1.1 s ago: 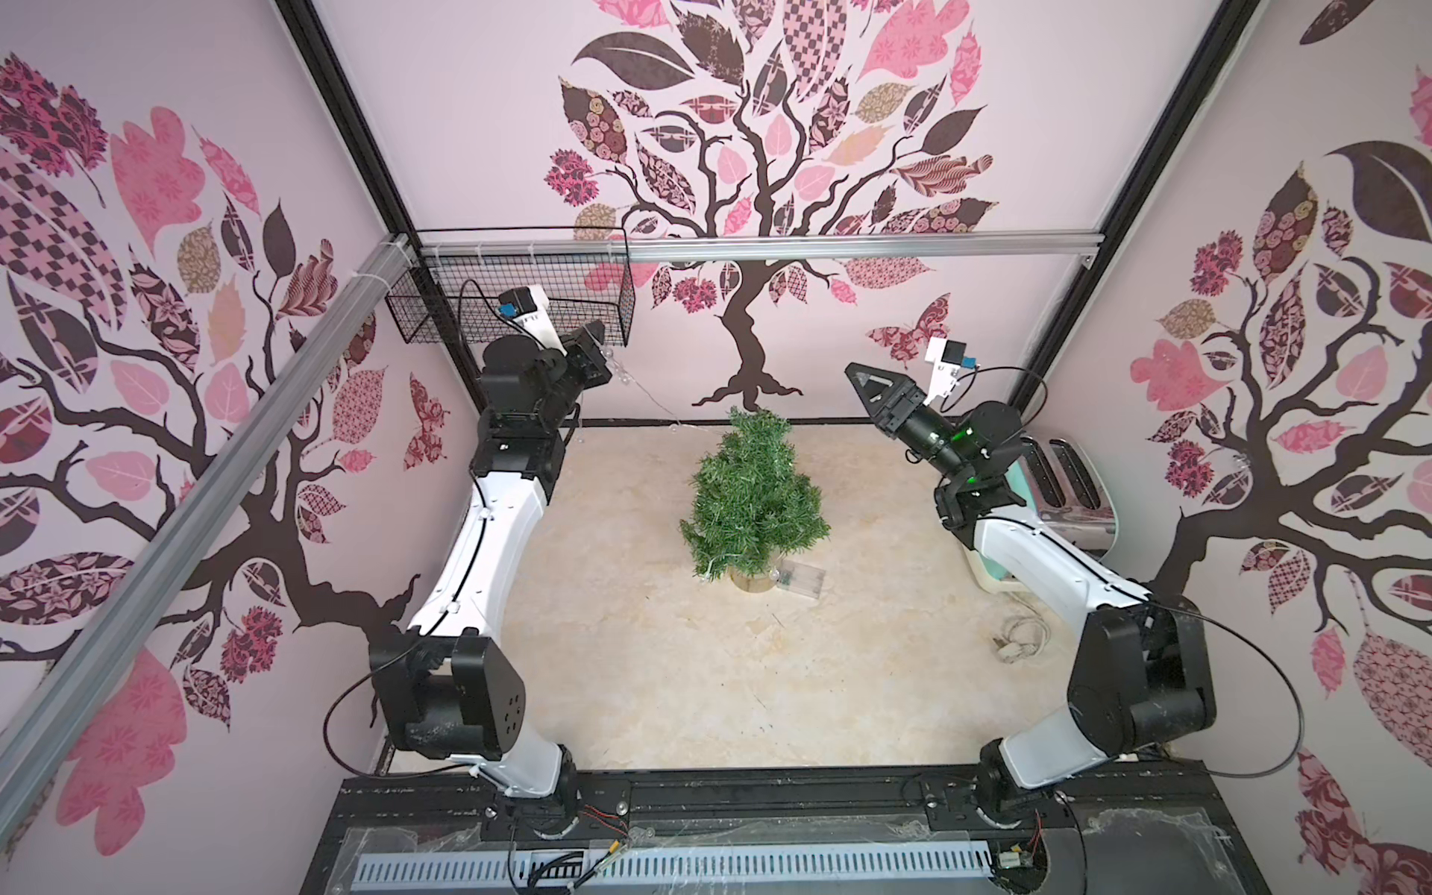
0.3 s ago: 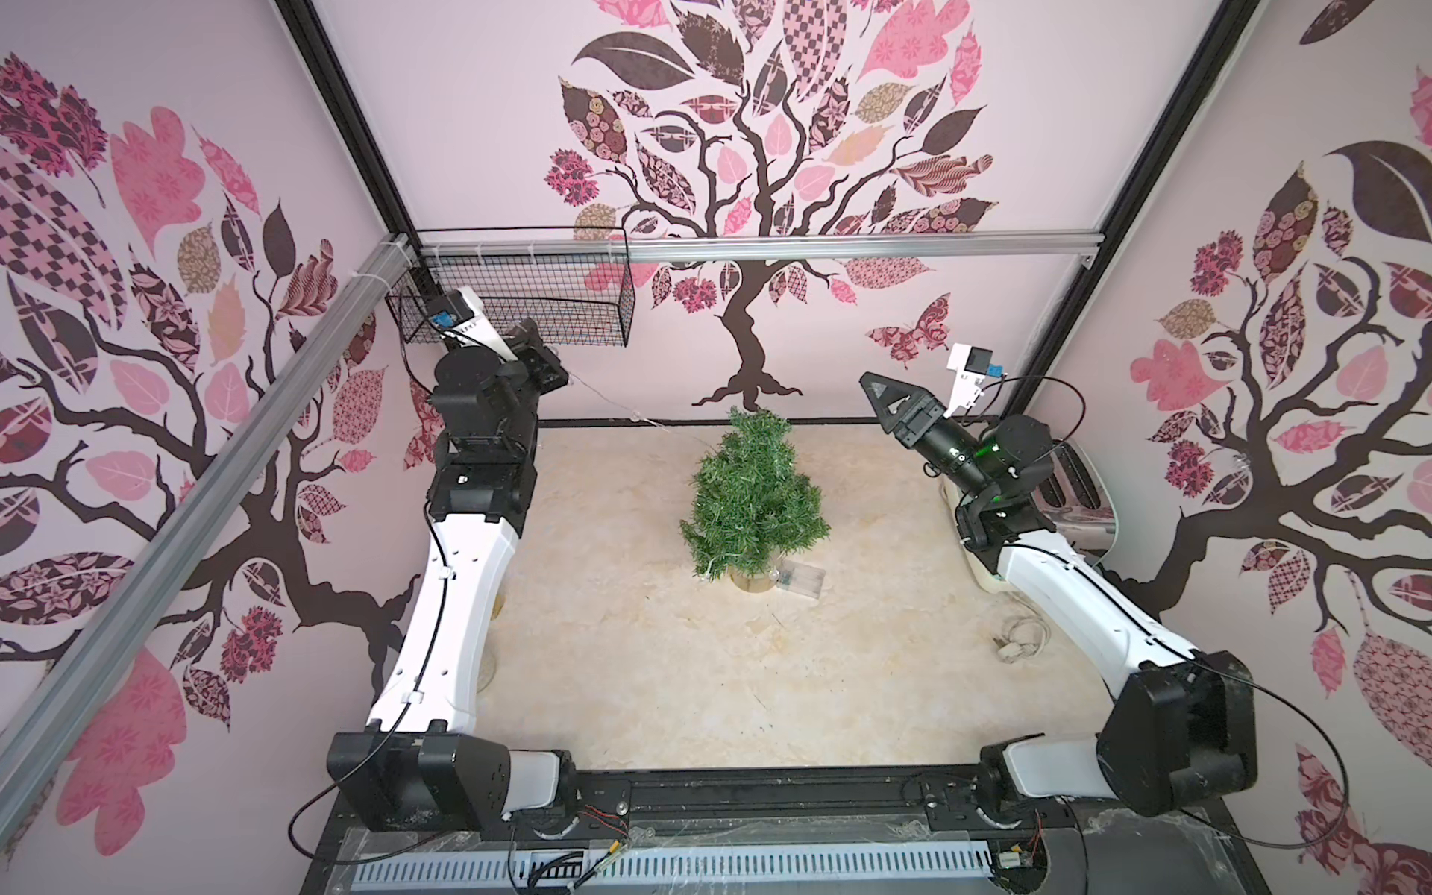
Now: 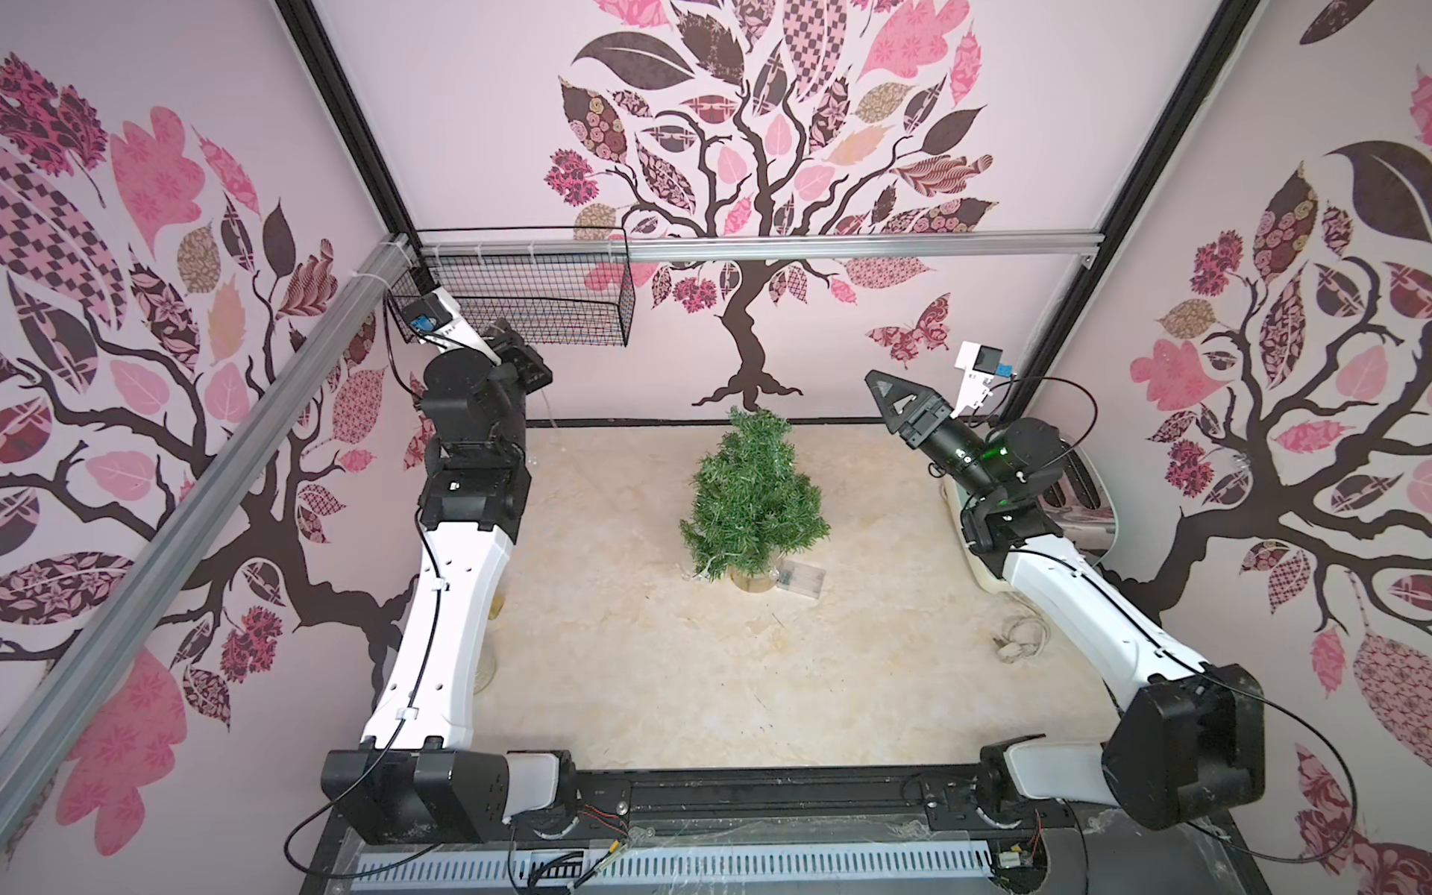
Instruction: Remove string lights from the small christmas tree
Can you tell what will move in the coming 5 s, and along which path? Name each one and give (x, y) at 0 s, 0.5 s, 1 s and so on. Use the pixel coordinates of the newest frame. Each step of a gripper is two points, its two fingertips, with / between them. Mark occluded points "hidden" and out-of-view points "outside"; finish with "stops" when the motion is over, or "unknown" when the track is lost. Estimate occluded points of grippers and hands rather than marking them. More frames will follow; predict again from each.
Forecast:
clear string lights: (622, 492) (611, 509) (587, 504) (590, 498) (589, 493) (590, 492) (595, 492) (598, 495) (618, 486) (676, 481) (757, 481)
robot's left gripper: (502, 323)/(503, 323) (499, 325)/(499, 324) (486, 301)/(486, 301) (501, 341)/(502, 341) (516, 349)/(516, 349) (527, 354)/(527, 354) (529, 352)/(529, 352) (522, 348)/(522, 348) (544, 339)/(545, 339) (581, 349)/(582, 349) (678, 367)/(678, 367)
robot's right gripper: (870, 374)/(879, 381) (867, 381)/(876, 386) (812, 463)/(823, 429) (667, 646)/(684, 580) (636, 616)/(661, 561) (619, 607)/(634, 573) (619, 591)/(624, 581) (645, 555)/(646, 553) (726, 504)/(727, 503) (820, 488)/(821, 487) (894, 428)/(896, 428)

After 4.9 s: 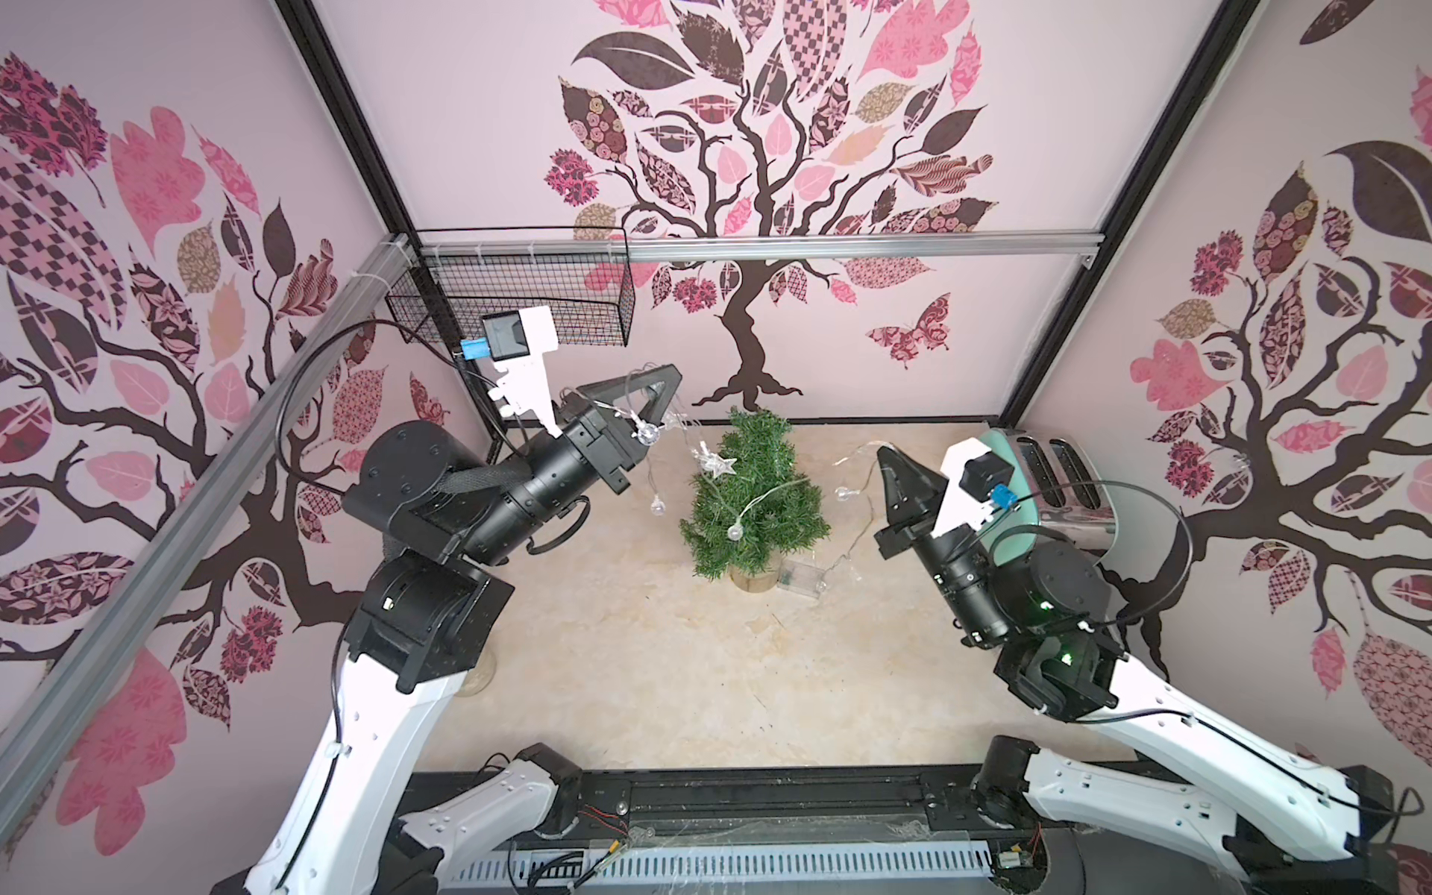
clear string lights: (752, 488) (779, 454) (803, 433) (859, 530) (873, 592) (859, 618) stops
robot's left gripper: (677, 372)/(678, 372) (680, 345)/(680, 345) (731, 335)/(732, 335) (889, 458)/(890, 458) (886, 566)/(886, 566) (851, 600)/(873, 610) (843, 600)/(903, 630) (696, 433)/(768, 448) (541, 508)/(600, 500) (552, 550)/(603, 544) (546, 539)/(598, 531)
robot's right gripper: (881, 449)/(882, 448) (925, 328)/(926, 328) (994, 292)/(996, 292) (960, 424)/(961, 424) (911, 524)/(912, 524) (877, 586)/(904, 601) (879, 563)/(922, 588) (894, 496)/(937, 519) (902, 471)/(947, 500) (912, 471)/(959, 499) (911, 502)/(967, 513)

